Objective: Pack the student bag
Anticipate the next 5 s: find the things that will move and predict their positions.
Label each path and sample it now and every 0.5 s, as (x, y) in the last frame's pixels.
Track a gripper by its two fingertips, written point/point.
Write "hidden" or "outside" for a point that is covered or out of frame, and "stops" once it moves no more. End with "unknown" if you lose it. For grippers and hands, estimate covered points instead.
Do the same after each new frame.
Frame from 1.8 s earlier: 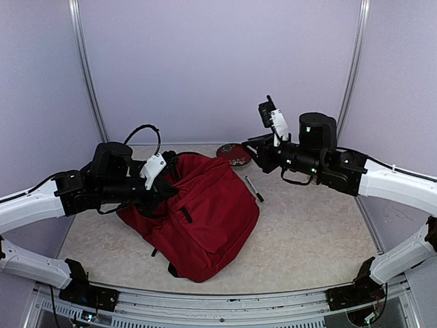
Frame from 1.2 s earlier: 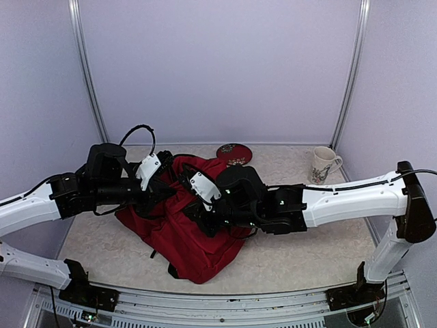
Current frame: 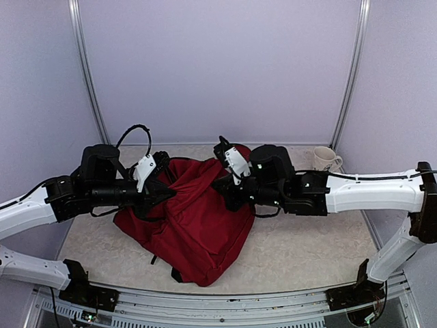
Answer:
red backpack: (190, 219) (191, 219) (184, 220) (184, 220) (183, 220) (180, 221) (175, 227) (172, 220) (171, 214) (168, 227) (168, 235)
robot's left gripper: (173, 190)/(174, 191) (169, 185)/(170, 185) (168, 181)/(169, 181) (168, 180)/(168, 181) (168, 180)/(168, 181) (167, 180)/(168, 180) (163, 178)/(163, 178) (160, 169)/(160, 169) (154, 145)/(154, 145) (158, 189)/(169, 207) (170, 181)/(187, 203)
robot's right gripper: (214, 184)/(214, 184) (243, 173)/(243, 173) (241, 179)/(247, 169) (210, 195)/(211, 174) (220, 197)/(218, 179) (206, 191)/(205, 173) (193, 212)/(193, 210) (191, 197)/(191, 197) (185, 175)/(185, 175) (191, 227)/(191, 227) (191, 228)/(191, 228)

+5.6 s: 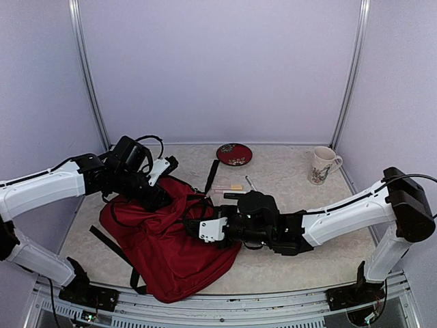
red backpack: (169, 237) (171, 236) (173, 234) (175, 233) (176, 231) (176, 226) (176, 222) stops
white marker with black cap: (255, 189) hidden hidden hidden hidden hidden (255, 189) (255, 189) (255, 189) (255, 189) (244, 168)
robot's left gripper: (162, 194)/(170, 202) (169, 168)/(188, 188) (171, 193)/(188, 212) (179, 205)/(179, 206) (159, 143)/(159, 144) (162, 178)/(163, 178) stops
robot's right gripper: (195, 222)/(195, 222) (197, 224)/(197, 224) (197, 224)/(197, 224) (198, 220)/(198, 220) (180, 170)/(180, 170) (182, 208)/(182, 208) (188, 217)/(190, 209) (242, 147)/(259, 141) (249, 186)/(260, 183) (255, 192)/(256, 192) (256, 184)/(256, 184)

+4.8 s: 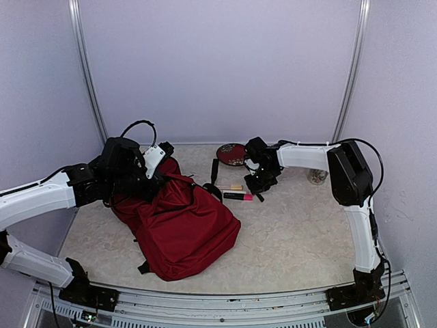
red backpack: (176, 222) (176, 222) (176, 222) (176, 222) (176, 223) (176, 222) (171, 219) (158, 215) (158, 215) (158, 215) (163, 219)
white marker with black cap: (255, 189) (228, 136) (175, 167) (176, 194) (182, 203) (178, 199) (171, 195) (158, 190) (159, 190) (159, 191) (168, 196)
black highlighter with pink cap: (238, 196) (238, 196) (238, 196) (238, 196) (238, 196) (238, 196) (238, 196) (238, 197) (235, 201) (235, 205) (232, 186)
robot's left gripper: (166, 178)/(166, 178) (165, 178)/(166, 178) (166, 178)/(166, 178) (165, 178)/(165, 178) (166, 179)/(166, 179) (161, 175)/(161, 175) (153, 172)/(153, 172) (138, 170)/(138, 170) (139, 171)/(139, 171) (141, 172)/(141, 172) (146, 173)/(147, 174)
robot's right gripper: (256, 191)/(256, 191) (229, 142)/(229, 142) (175, 177)/(175, 177) (183, 198)/(183, 198) (195, 202)/(195, 201) (189, 191)/(189, 169) (237, 169)/(246, 163) (238, 195)/(245, 189) (233, 204)/(237, 199) (234, 212)/(240, 206) (237, 206)/(240, 203)

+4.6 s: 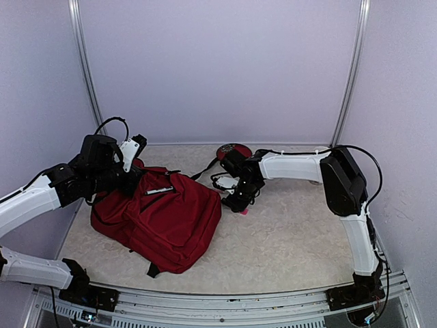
red backpack: (158, 215) (165, 220) (174, 230) (178, 235) (178, 235) (178, 235) (174, 233) (166, 229) (154, 225) (146, 222) (145, 221)
white marker with black cap: (159, 191) (170, 197) (179, 208) (182, 215) (183, 217) (183, 220) (183, 221) hidden hidden hidden hidden
black highlighter with pink cap: (235, 206) (231, 181) (194, 192) (179, 208) (183, 213) (183, 216) (182, 217) hidden hidden hidden hidden
robot's left gripper: (141, 172)/(141, 172) (151, 175)/(151, 175) (166, 187)/(167, 187) (166, 188)/(166, 188) (165, 189)/(165, 189) (165, 188)/(165, 188) (164, 187)/(164, 187) (155, 181)/(156, 181) (127, 169)/(127, 169) stops
robot's right gripper: (235, 210)/(238, 206) (236, 197)/(239, 193) (173, 195)/(173, 187) (184, 216)/(183, 209) (191, 222)/(188, 206) (175, 204)/(175, 197) (179, 224)/(179, 220) (207, 168)/(211, 160) (228, 192)/(236, 187) (227, 195)/(231, 192) (228, 201)/(232, 198)

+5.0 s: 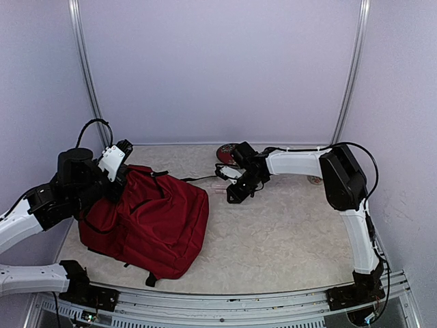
red backpack: (145, 221) (145, 221) (145, 221) (152, 226) (165, 235) (153, 230) (146, 228) (146, 228) (147, 228) (153, 231) (163, 236)
white pen with pale pink cap: (231, 192) (231, 192) (235, 195) (238, 200) (238, 204) (238, 205) (238, 205) (238, 205) (235, 198) (203, 175) (164, 201)
robot's left gripper: (126, 168)/(126, 169) (127, 168)/(127, 169) (127, 169)/(127, 169) (133, 171)/(133, 171) (149, 182)/(149, 182) (128, 172)/(128, 172) (128, 172)/(128, 172) (129, 172)/(129, 172) (129, 172)/(130, 172) (141, 178)/(142, 178) (152, 181)/(152, 182)
robot's right gripper: (228, 202)/(232, 198) (226, 190)/(232, 185) (232, 199)/(236, 196) (240, 203)/(241, 203) (225, 158)/(226, 157) (228, 201)/(238, 191) (235, 209)/(241, 203) (238, 206)/(239, 205) (235, 198)/(236, 198) (197, 174)/(197, 173) (164, 203)/(164, 202)

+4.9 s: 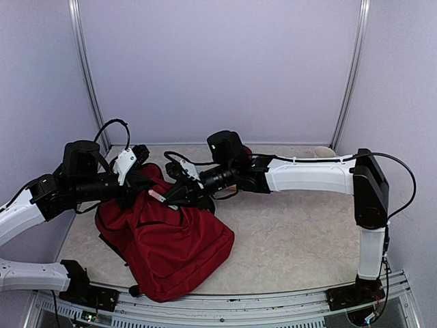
white pen with pale pink cap: (163, 200) (166, 209) (167, 210) (166, 208) (166, 208) (166, 208) (166, 208) (166, 208) (166, 208) (168, 211) (171, 215)
pale highlighter with orange cap: (227, 187) hidden hidden (227, 187) (227, 187) (227, 187) hidden (250, 206) (250, 206) (220, 191) (183, 176)
robot's left gripper: (152, 181)/(152, 182) (151, 183)/(151, 183) (149, 180)/(149, 181) (146, 176)/(146, 176) (144, 176)/(144, 176) (145, 176)/(145, 176) (145, 176)/(145, 176) (145, 176)/(145, 176) (145, 176)/(145, 176) (149, 178)/(149, 179) (154, 184)/(154, 184)
robot's right gripper: (164, 202)/(164, 201) (174, 209)/(174, 208) (176, 220)/(171, 193) (217, 144)/(230, 126) (224, 191)/(240, 181) (227, 194)/(233, 189) (247, 211)/(252, 206) (250, 219)/(262, 209) (245, 208)/(249, 205) (236, 179)/(239, 176) (156, 194)/(155, 187)

